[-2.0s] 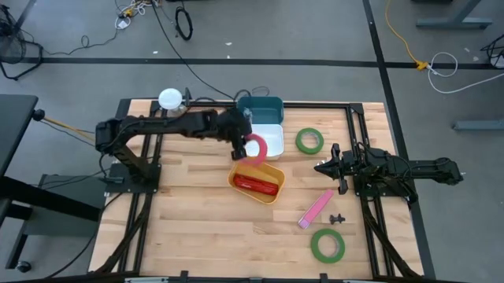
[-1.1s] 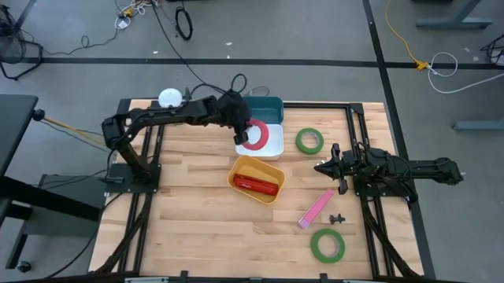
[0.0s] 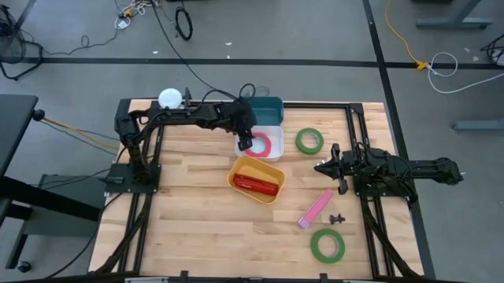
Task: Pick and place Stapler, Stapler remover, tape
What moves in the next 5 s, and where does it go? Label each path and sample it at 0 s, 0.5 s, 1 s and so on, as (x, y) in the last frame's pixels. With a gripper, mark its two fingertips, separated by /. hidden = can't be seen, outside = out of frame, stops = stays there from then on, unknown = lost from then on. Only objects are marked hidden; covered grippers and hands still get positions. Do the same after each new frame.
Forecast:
robot's left gripper: (252, 128)/(255, 137) (255, 121)/(258, 132) (259, 119)/(262, 131) (261, 129)/(263, 141) (257, 132)/(258, 137) (257, 145)/(257, 145) (258, 161)/(258, 161) (247, 165)/(247, 165) (227, 172)/(227, 172) (225, 169)/(225, 169) (215, 173)/(215, 173)

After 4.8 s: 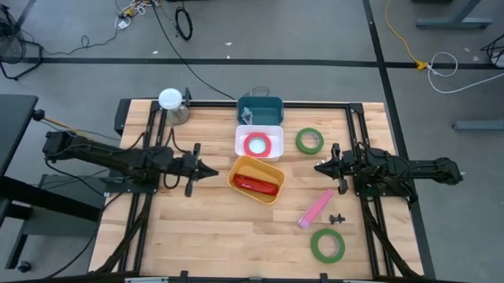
robot's left gripper: (219, 173)/(219, 173) (210, 171)/(210, 171) (208, 170)/(208, 170) (205, 172)/(205, 172) (202, 171)/(202, 171) (199, 165)/(199, 165) stops

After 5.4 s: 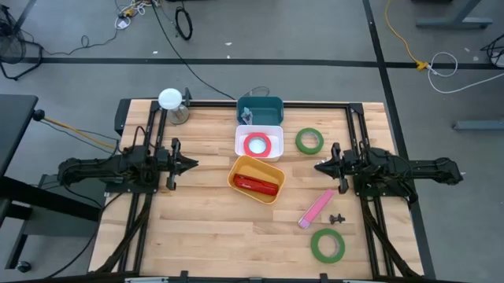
robot's right gripper: (314, 168)/(314, 167) (317, 157)/(317, 157) (318, 156)/(318, 156) (327, 147)/(327, 146) (339, 134)/(339, 134) (345, 123)/(345, 123) (340, 120)/(340, 119) (332, 126)/(332, 126) (328, 132)/(328, 131) (327, 132)/(327, 132) (320, 137)/(320, 136)

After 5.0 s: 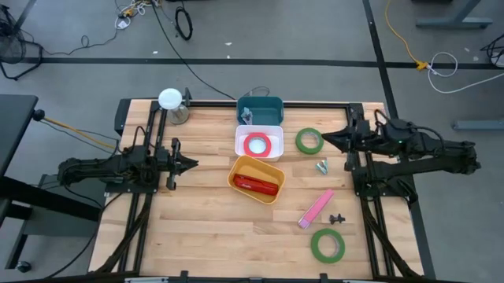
robot's right gripper: (320, 137)/(320, 136) (311, 145)/(311, 145) (304, 149)/(305, 149) (308, 144)/(308, 144) (313, 140)/(313, 139) (313, 143)/(316, 134) (308, 151)/(310, 139) (306, 153)/(309, 141) stops

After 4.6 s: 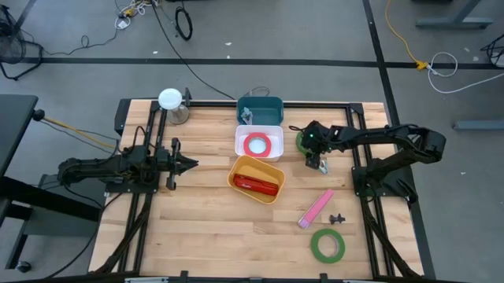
green tape roll: (310, 141) (310, 141) (312, 141) (312, 141) (305, 130) (297, 119) (284, 127) (278, 133) (269, 135) (261, 137) (257, 141)
robot's right gripper: (305, 156)/(308, 145) (306, 155)/(308, 146) (306, 154)/(307, 149) (306, 153)/(307, 149) (299, 144)/(300, 140) (291, 132)/(292, 127) (285, 142)/(284, 137) (282, 149)/(280, 144) (271, 145)/(269, 140) (266, 152)/(264, 148) (262, 154)/(260, 150)

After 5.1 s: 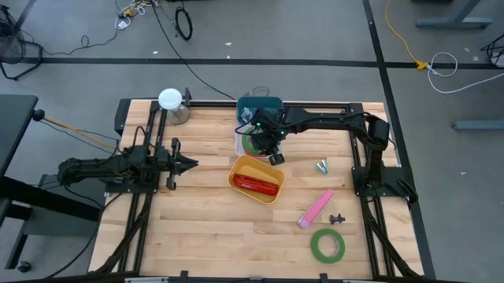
robot's right gripper: (261, 155)/(259, 150) (261, 154)/(259, 147) (261, 155)/(258, 145) (262, 157)/(259, 147) (264, 159)/(261, 150) (263, 153)/(261, 147) (263, 149)/(262, 143) (263, 154)/(261, 149) (264, 162)/(262, 153) (266, 170)/(262, 155) (284, 180)/(278, 166)

